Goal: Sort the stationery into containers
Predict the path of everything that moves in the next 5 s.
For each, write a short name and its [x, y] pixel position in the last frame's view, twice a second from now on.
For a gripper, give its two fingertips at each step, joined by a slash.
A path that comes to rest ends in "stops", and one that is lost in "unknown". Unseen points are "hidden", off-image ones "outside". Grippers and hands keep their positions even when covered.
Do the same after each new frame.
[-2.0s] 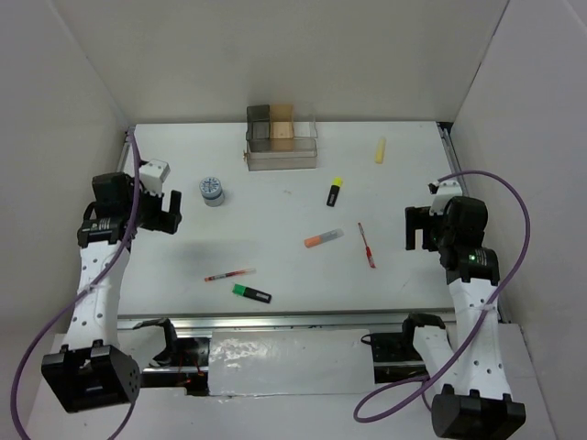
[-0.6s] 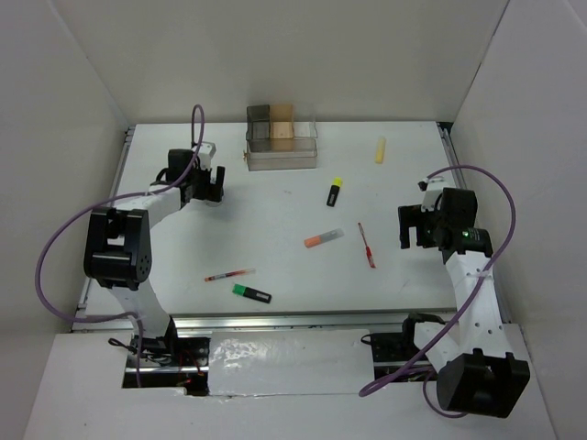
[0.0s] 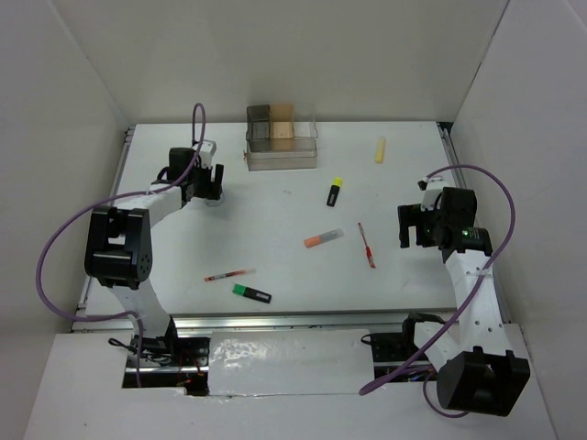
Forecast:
round jar with blue patterned lid: [212, 192] [215, 190] [238, 133] [254, 122] [255, 127] [257, 131] stops
robot's left gripper: [198, 185]/[221, 190] [203, 181]/[222, 186] [221, 109]/[242, 115] [242, 115]/[261, 120] [242, 115]/[261, 119] [243, 120]/[262, 124] [244, 124]/[263, 129] [241, 105]/[266, 111] [215, 116]/[230, 123] [209, 247]/[215, 261] [223, 262]/[226, 275]
robot's right gripper: [401, 236]/[433, 232] [401, 237]/[433, 234] [397, 237]/[428, 234] [396, 229]/[427, 226] [396, 229]/[426, 226] [395, 229]/[426, 226] [395, 229]/[425, 227] [395, 212]/[426, 211] [396, 204]/[428, 200] [383, 231]/[411, 223] [382, 234]/[410, 226]

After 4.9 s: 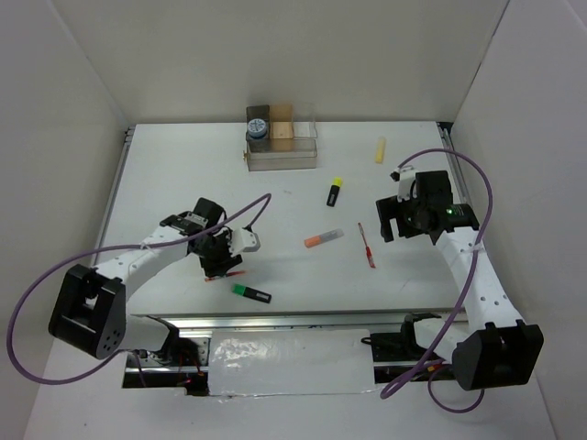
red and black pen: [229, 274] [229, 274] [232, 264] hidden hidden [275, 158] stops
robot's left gripper: [221, 261]/[224, 274] [229, 269]/[231, 277] [234, 264]/[234, 266] [263, 157]/[264, 159] [276, 149]/[277, 150] [278, 143]/[279, 145] [277, 141]/[282, 153] [212, 107]/[227, 116] [193, 184]/[206, 189] [192, 183]/[205, 187] [195, 188]/[207, 192]
robot's right gripper: [382, 233]/[410, 225] [382, 235]/[410, 227] [382, 235]/[410, 227] [380, 235]/[408, 228] [375, 232]/[403, 227] [373, 233]/[400, 228] [372, 230]/[400, 225] [365, 237]/[386, 233] [362, 250]/[376, 247] [362, 252]/[374, 250] [366, 250]/[368, 249]

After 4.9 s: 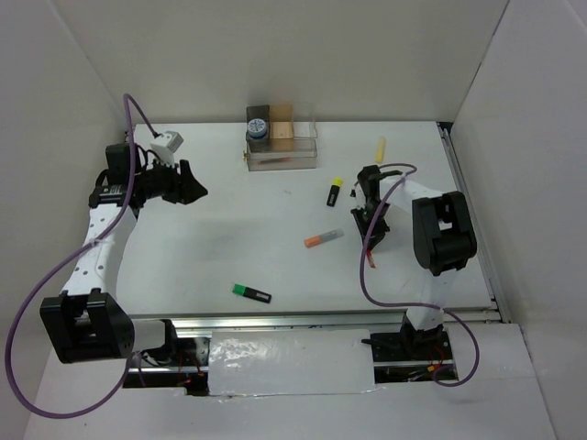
red pen: [367, 246] [358, 201] hidden hidden [286, 163] stops
robot's left gripper: [195, 186]/[207, 190] [194, 193]/[207, 197] [195, 197]/[210, 201] [198, 205]/[214, 209] [193, 208]/[209, 212] [191, 209]/[208, 213] [194, 211]/[210, 221] [269, 215]/[280, 233] [306, 221]/[315, 237] [310, 233]/[317, 246] [311, 236]/[314, 242]
robot's right gripper: [366, 250]/[369, 249] [357, 203]/[359, 202] [320, 152]/[321, 150] [304, 141]/[304, 139] [291, 151]/[292, 148] [287, 155]/[288, 143] [309, 164]/[316, 151] [366, 209]/[379, 206] [393, 211]/[408, 212] [397, 215]/[411, 218] [397, 214]/[410, 217]

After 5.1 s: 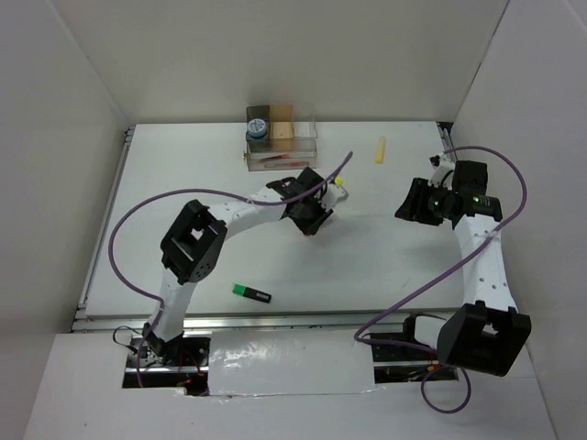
orange and clear highlighter: [320, 225] [279, 104] [277, 112] [280, 110] [281, 117] hidden [277, 134] stops
robot's left gripper: [310, 226]/[314, 232] [276, 112]/[283, 114] [273, 125]/[279, 126] [278, 120]/[285, 120] [278, 125]/[285, 126] [273, 125]/[290, 126] [261, 107]/[283, 109] [184, 119]/[209, 115] [194, 144]/[217, 140] [184, 145]/[207, 139] [177, 147]/[199, 139]
robot's right gripper: [397, 214]/[410, 216] [394, 211]/[406, 214] [392, 211]/[404, 214] [391, 211]/[402, 214] [390, 214]/[401, 217] [390, 215]/[401, 218] [384, 185]/[399, 190] [375, 148]/[389, 153] [377, 148]/[393, 151] [372, 159]/[384, 160] [374, 161]/[380, 161]

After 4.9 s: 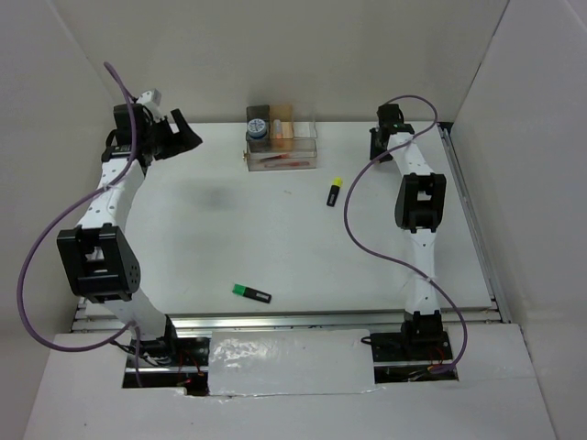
pale yellow highlighter: [380, 149] [375, 144] [302, 112] [284, 112] [278, 107] hidden hidden [287, 133] stops
robot's left gripper: [178, 147]/[200, 139] [178, 159]/[201, 152] [178, 167]/[201, 161] [181, 170]/[203, 164] [179, 170]/[201, 163] [178, 170]/[200, 163] [174, 171]/[195, 164] [173, 169]/[196, 167] [176, 177]/[201, 177] [180, 179]/[205, 180] [182, 180]/[207, 181]
robot's right gripper: [374, 161]/[380, 161] [372, 167]/[379, 166] [307, 129]/[313, 127] [280, 132]/[286, 130] [275, 127]/[281, 125] [277, 131]/[283, 129] [270, 126]/[290, 122] [304, 129]/[320, 128] [330, 174]/[345, 176] [327, 189]/[340, 192] [329, 197]/[337, 199]

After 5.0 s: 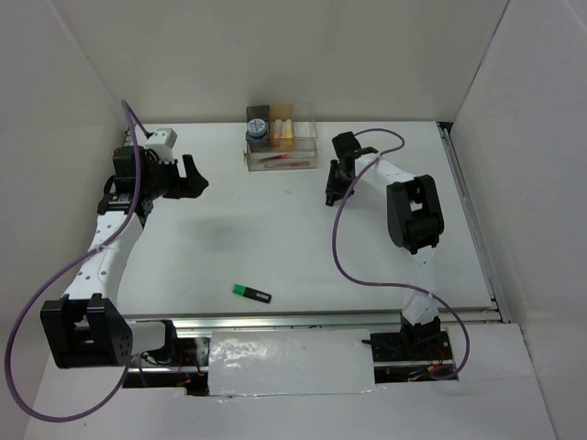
black highlighter with yellow cap: [333, 192] [327, 197] [326, 198] [326, 199] [326, 199] [324, 204] [307, 181] [290, 200] [280, 210] [275, 215] [273, 216]
robot's left gripper: [183, 180]/[207, 182] [212, 185]/[225, 200] [240, 188]/[249, 208] [228, 181]/[243, 199] [226, 183]/[241, 201] [225, 188]/[241, 202] [237, 199]/[248, 203] [250, 204]/[259, 209] [255, 201]/[264, 206] [258, 205]/[267, 210] [263, 207]/[269, 211]
robot's right gripper: [329, 197]/[336, 199] [327, 202]/[327, 202] [321, 203]/[330, 202] [319, 200]/[331, 201] [322, 205]/[332, 206] [321, 210]/[328, 209] [310, 195]/[316, 190] [294, 205]/[298, 197] [287, 214]/[290, 205] [284, 217]/[286, 208] [285, 220]/[287, 211]

